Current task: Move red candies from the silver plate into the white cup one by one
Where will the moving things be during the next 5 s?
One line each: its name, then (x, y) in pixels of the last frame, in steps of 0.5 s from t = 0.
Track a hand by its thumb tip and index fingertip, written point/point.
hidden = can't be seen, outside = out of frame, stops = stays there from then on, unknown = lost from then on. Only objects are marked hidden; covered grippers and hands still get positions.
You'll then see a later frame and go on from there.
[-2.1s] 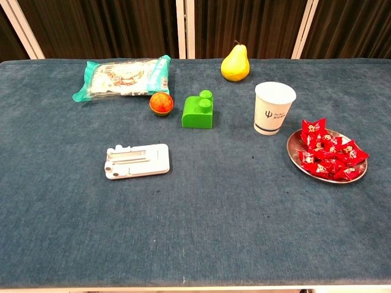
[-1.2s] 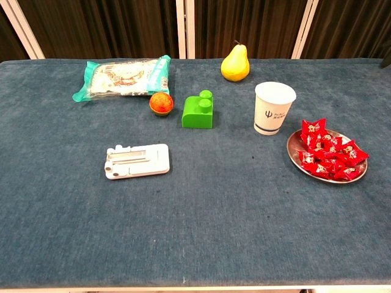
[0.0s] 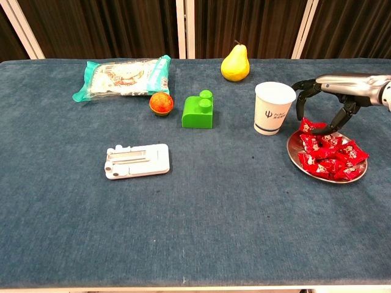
red wrapped candy: (312, 126) (314, 126) (316, 105) (294, 69) (278, 79) hidden hidden hidden hidden hidden hidden
right robot hand: (312, 132)/(300, 120) (309, 131)/(303, 123) (310, 109)/(304, 101) (289, 72)/(283, 63) (277, 80)/(266, 78) (296, 88)/(276, 74) (327, 120)/(307, 107) (336, 152)/(318, 141) (328, 156)/(311, 147) (325, 159)/(311, 151) (322, 158)/(313, 151)

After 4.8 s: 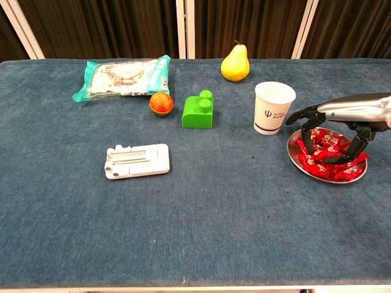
red wrapped candy: (323, 154) (324, 151) (324, 126) (314, 93) (290, 78) (278, 85) hidden hidden hidden hidden hidden
right robot hand: (322, 160)/(311, 153) (322, 156)/(316, 148) (324, 129)/(321, 123) (315, 96)/(312, 89) (291, 81)/(288, 75) (278, 87)/(276, 82) (292, 81)/(270, 66) (345, 114)/(315, 96) (368, 150)/(342, 136) (363, 162)/(343, 150) (356, 163)/(338, 149)

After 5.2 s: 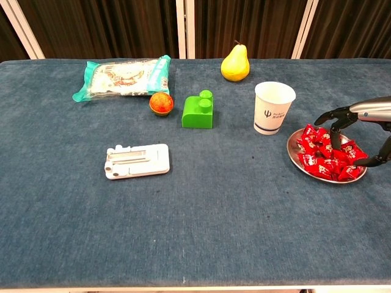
red wrapped candy: (341, 157) (342, 159) (343, 152) (342, 117) (313, 85) (282, 80) (274, 91) hidden hidden hidden hidden
right robot hand: (354, 163)/(336, 149) (346, 165)/(334, 154) (344, 158)/(335, 146) (341, 122)/(335, 114) (311, 88)/(305, 81) (280, 83)/(275, 75) (276, 94)/(267, 86) (301, 98)/(285, 88) (351, 123)/(328, 110) (355, 146)/(331, 130) (338, 150)/(313, 133)

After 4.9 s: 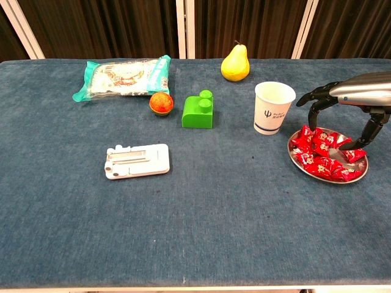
red wrapped candy: (322, 148) (324, 149) (324, 149) (327, 150) (331, 148) (335, 99) (295, 63) (271, 89) (272, 104) stops
right robot hand: (339, 148)/(313, 130) (336, 157)/(315, 144) (332, 156)/(316, 146) (334, 157)/(320, 147) (333, 153)/(323, 143) (335, 106)/(327, 95) (295, 70)/(288, 59) (271, 95)/(264, 84) (282, 95)/(266, 87) (333, 92)/(308, 72) (353, 148)/(321, 121)

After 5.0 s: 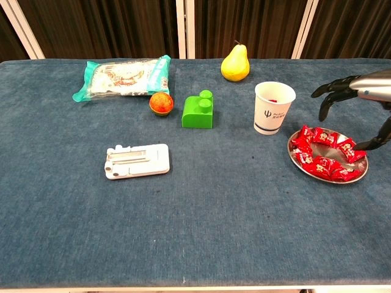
red wrapped candy: (302, 145) (302, 145) (310, 149) (318, 149) (326, 141) (332, 112) (323, 78) (279, 80) (266, 102) stops
right robot hand: (353, 148)/(321, 121) (326, 156)/(301, 134) (322, 160)/(304, 142) (321, 154)/(312, 144) (323, 145)/(317, 138) (325, 115)/(322, 113) (317, 80)/(313, 77) (276, 80)/(271, 77) (286, 95)/(272, 88) (347, 120)/(317, 93) (357, 155)/(329, 130)

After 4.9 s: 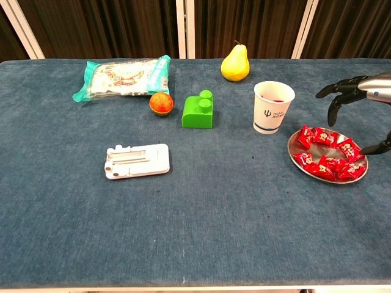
red wrapped candy: (331, 164) (331, 164) (330, 164) (332, 159) (343, 149) (344, 118) (334, 83) (289, 84) (270, 96) (268, 99) (268, 99)
right robot hand: (360, 152)/(331, 126) (345, 165)/(321, 146) (339, 170)/(320, 152) (335, 164)/(324, 154) (335, 148)/(333, 145) (338, 114)/(337, 110) (327, 78)/(326, 74) (282, 79)/(281, 75) (275, 83)/(261, 75) (323, 90)/(297, 72) (342, 122)/(316, 104)

